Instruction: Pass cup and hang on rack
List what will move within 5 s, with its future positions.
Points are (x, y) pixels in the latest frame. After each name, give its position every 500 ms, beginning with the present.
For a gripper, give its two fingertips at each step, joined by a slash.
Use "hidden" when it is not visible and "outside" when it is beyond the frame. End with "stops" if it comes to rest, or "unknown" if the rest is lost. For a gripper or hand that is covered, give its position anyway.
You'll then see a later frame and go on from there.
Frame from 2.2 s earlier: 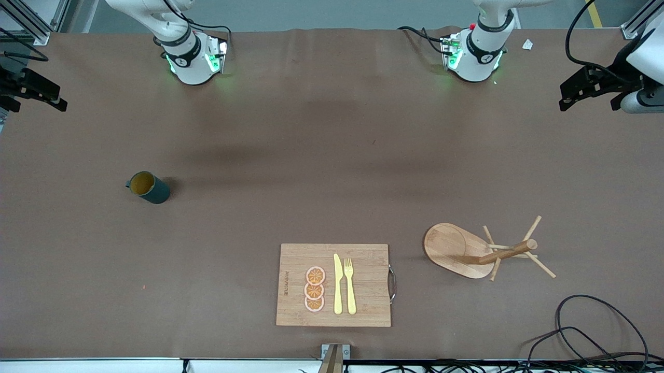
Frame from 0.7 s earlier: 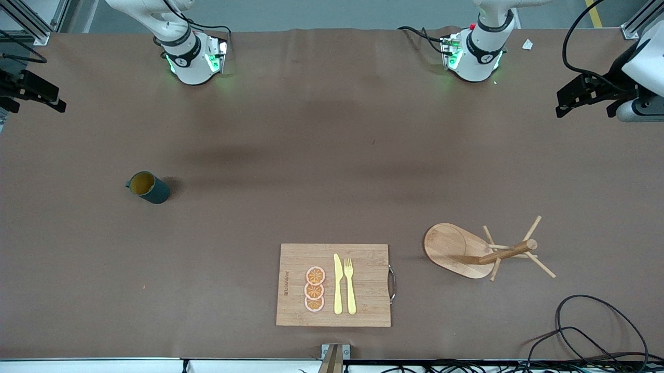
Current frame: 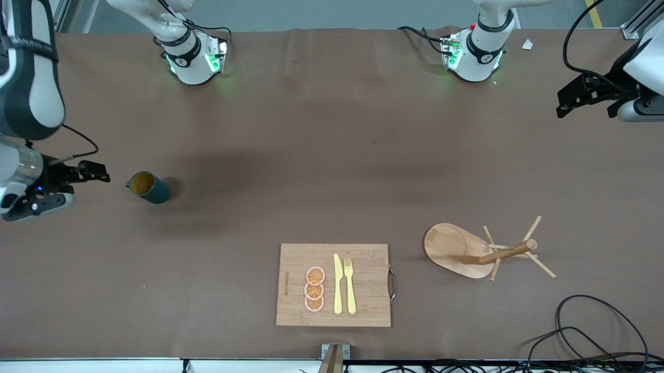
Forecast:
dark teal mug: (149, 188) (149, 188) (149, 188) (150, 187) (154, 186) (164, 185) (226, 179) (278, 179) (313, 187) (326, 186) (339, 184)
robot's left gripper: (559, 115)/(606, 114) (557, 116)/(603, 116) (549, 120)/(594, 121) (543, 120)/(585, 122) (556, 124)/(602, 128) (554, 124)/(600, 127) (542, 129)/(586, 128) (515, 156)/(553, 146) (494, 161)/(529, 146) (476, 155)/(512, 141) (463, 163)/(498, 150)
robot's right gripper: (74, 190)/(107, 179) (106, 204)/(134, 190) (119, 200)/(143, 186) (129, 195)/(146, 184) (138, 191)/(139, 191) (148, 191)/(149, 190) (212, 182)/(213, 182) (271, 176)/(273, 176) (305, 186)/(307, 186) (327, 177)/(329, 177) (330, 179)/(340, 181)

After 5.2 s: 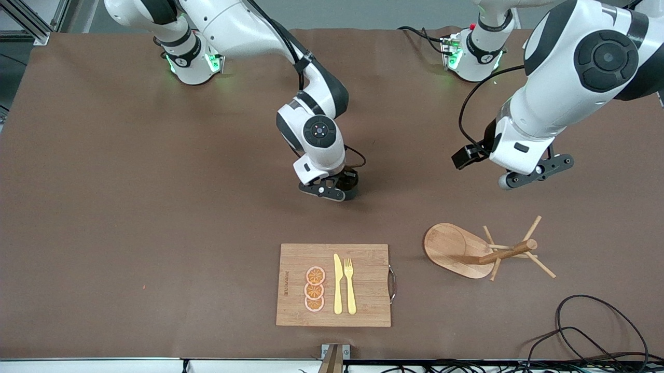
dark teal mug: (344, 183) (344, 183) (344, 183) (344, 183) (344, 183) (344, 183) (344, 183) (345, 184) (347, 188) (353, 200) (386, 210)
robot's left gripper: (460, 165)/(495, 153) (413, 166)/(445, 150) (368, 159)/(396, 140) (333, 155)/(356, 135) (323, 157)/(341, 139) (322, 164)/(337, 148) (323, 172)/(336, 160) (328, 176)/(339, 166) (334, 176)/(339, 172) (338, 191)/(343, 186) (376, 202)/(381, 197)
robot's right gripper: (327, 178)/(344, 182) (287, 175)/(318, 181) (205, 192)/(238, 192) (129, 181)/(165, 177) (87, 167)/(124, 165) (59, 165)/(98, 164) (44, 164)/(84, 164) (44, 156)/(84, 157) (43, 148)/(83, 148) (36, 122)/(77, 122) (33, 115)/(75, 116)

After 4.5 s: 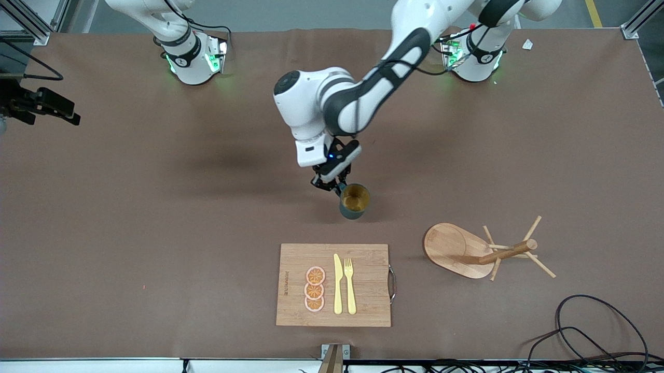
dark teal mug: (354, 201) (388, 210) (422, 220) (445, 224) (458, 229) (468, 239) (476, 246) (486, 251) (491, 254) stops
robot's left gripper: (340, 192)/(345, 187) (380, 203)/(385, 197) (421, 213)/(425, 207) (451, 215)/(454, 208) (457, 221)/(458, 214) (477, 235)/(477, 227) (488, 243)/(487, 235) (502, 251)/(500, 242) (503, 253)/(501, 244) (507, 255)/(505, 246) (511, 256)/(508, 248)
robot's right gripper: (36, 120)/(77, 121) (33, 115)/(75, 116) (21, 108)/(64, 109) stops

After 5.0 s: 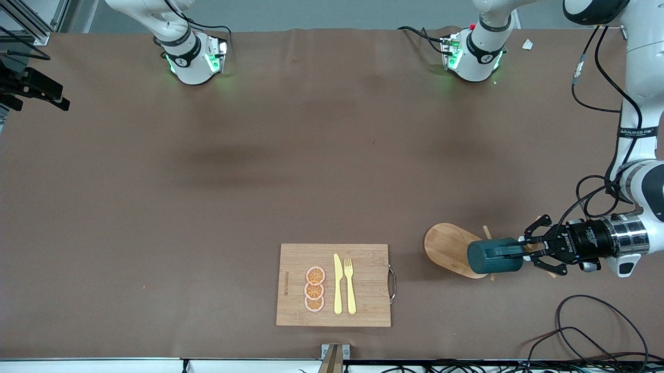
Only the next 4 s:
robot's left gripper: (511, 256)/(508, 248) (515, 265)/(507, 239) (527, 268)/(515, 229) (482, 230)/(485, 195) (474, 210)/(495, 188) (542, 185)/(584, 178) (573, 124)/(621, 118) (556, 100)/(601, 96) (555, 97)/(601, 95)

